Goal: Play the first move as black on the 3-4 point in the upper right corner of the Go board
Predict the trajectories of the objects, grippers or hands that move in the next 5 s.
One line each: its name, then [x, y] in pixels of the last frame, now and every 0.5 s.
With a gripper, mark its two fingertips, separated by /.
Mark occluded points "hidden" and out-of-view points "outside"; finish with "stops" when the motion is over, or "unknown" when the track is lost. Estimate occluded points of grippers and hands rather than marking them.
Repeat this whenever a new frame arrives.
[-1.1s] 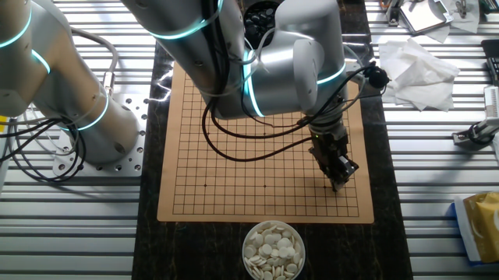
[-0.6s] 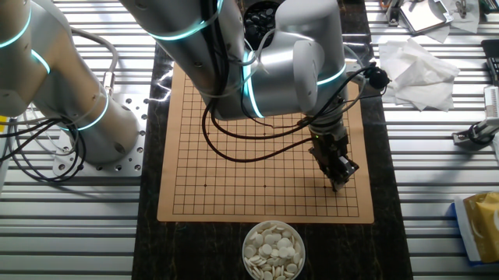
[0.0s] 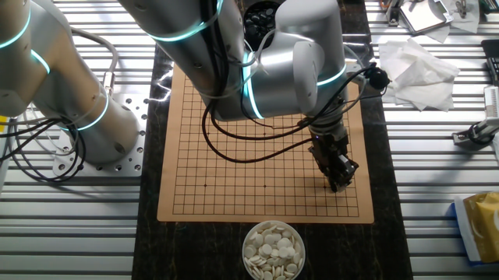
gripper: [334, 184]/[340, 188] [334, 184]/[340, 188] [334, 184]/[340, 188] [335, 184]/[340, 188] [336, 181]/[341, 186] [336, 181]/[342, 186] [334, 177]/[340, 182] [327, 170]/[331, 174] [327, 167]/[327, 167] [320, 148]/[320, 148] [320, 147]/[320, 147]

